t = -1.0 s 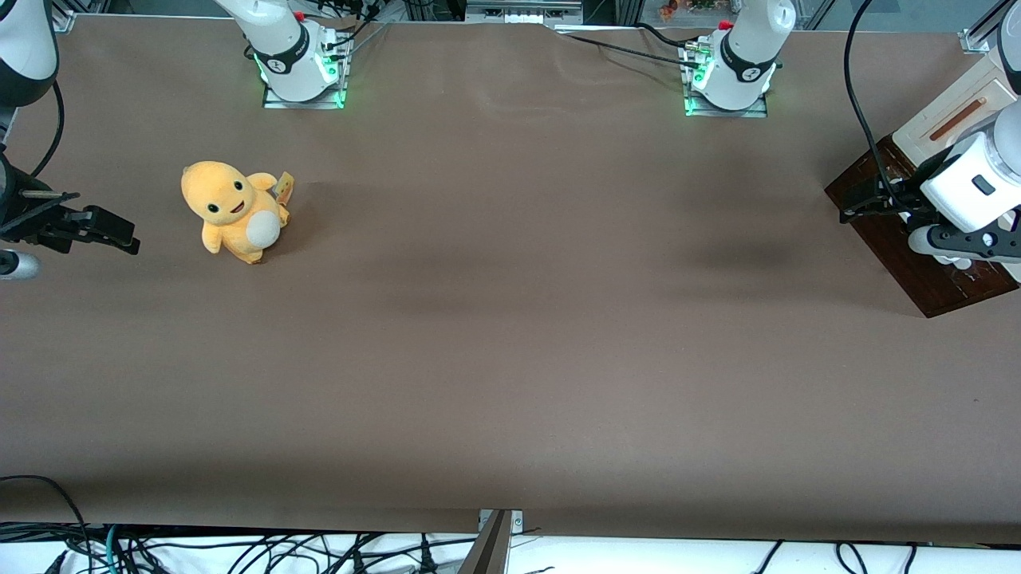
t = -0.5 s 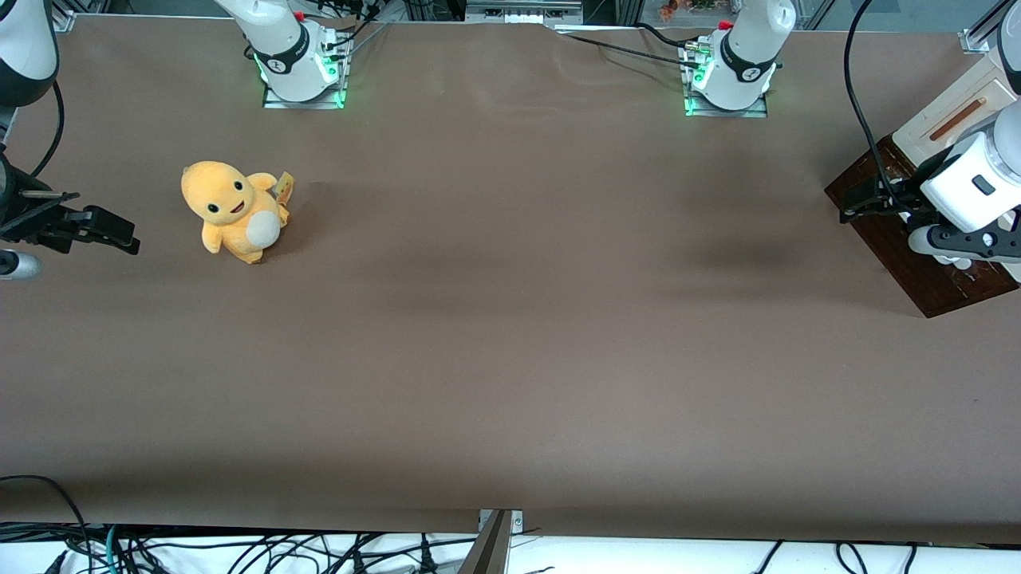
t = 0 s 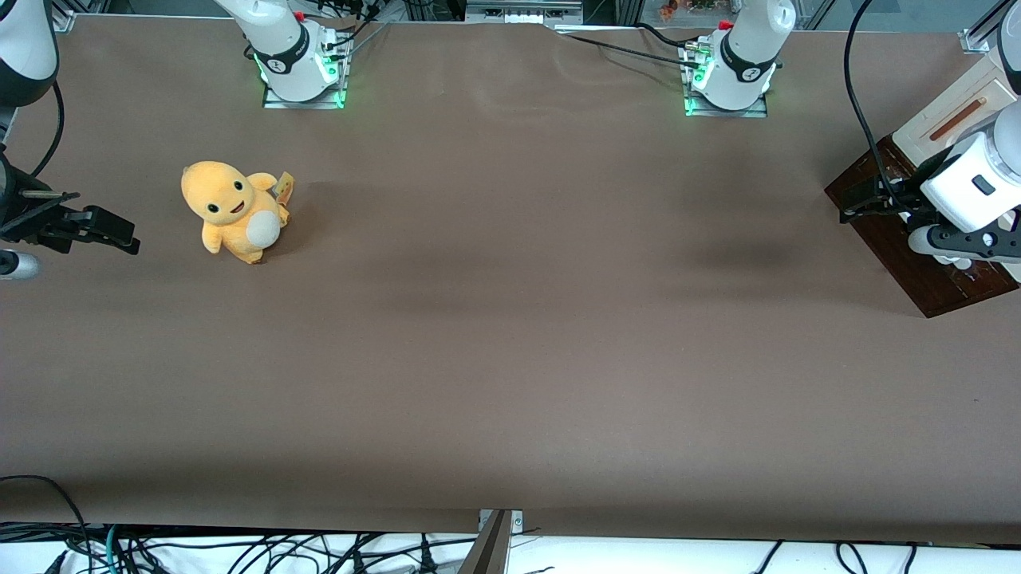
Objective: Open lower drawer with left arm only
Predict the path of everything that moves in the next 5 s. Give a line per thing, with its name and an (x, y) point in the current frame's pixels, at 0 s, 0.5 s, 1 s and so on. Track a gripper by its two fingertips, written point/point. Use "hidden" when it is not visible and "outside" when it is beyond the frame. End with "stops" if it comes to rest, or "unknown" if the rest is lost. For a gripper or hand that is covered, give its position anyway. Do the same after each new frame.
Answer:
dark wooden lower drawer with white handle: (957, 217) (957, 217) (957, 217) (957, 217) (957, 217) (957, 217) (957, 217) (957, 217) (957, 217) (956, 218) (932, 227)
gripper: (843, 217)/(905, 224) (843, 217)/(905, 224) (843, 217)/(905, 224) (842, 217)/(905, 224) (814, 240)/(872, 231) (831, 242)/(886, 230) (867, 231)/(919, 225) (904, 231)/(953, 229) (917, 232)/(943, 232) (928, 232)/(939, 232) (904, 244)/(914, 245)

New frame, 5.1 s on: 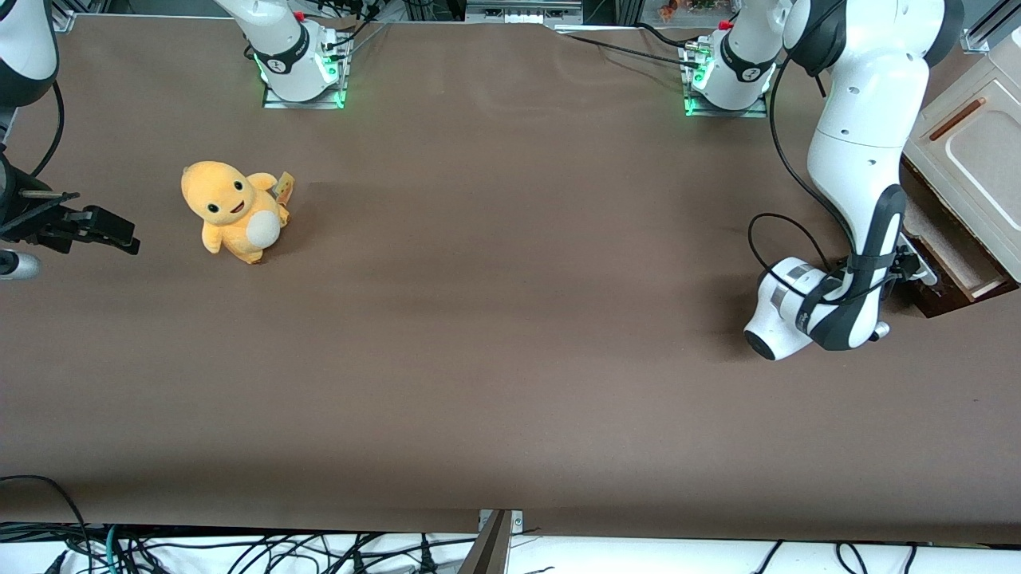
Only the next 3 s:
gripper: (900, 246)/(911, 246) (893, 249)/(903, 249) (862, 252)/(890, 254) (835, 265)/(882, 264) (788, 295)/(840, 280) (819, 322)/(870, 303) (881, 317)/(944, 319)

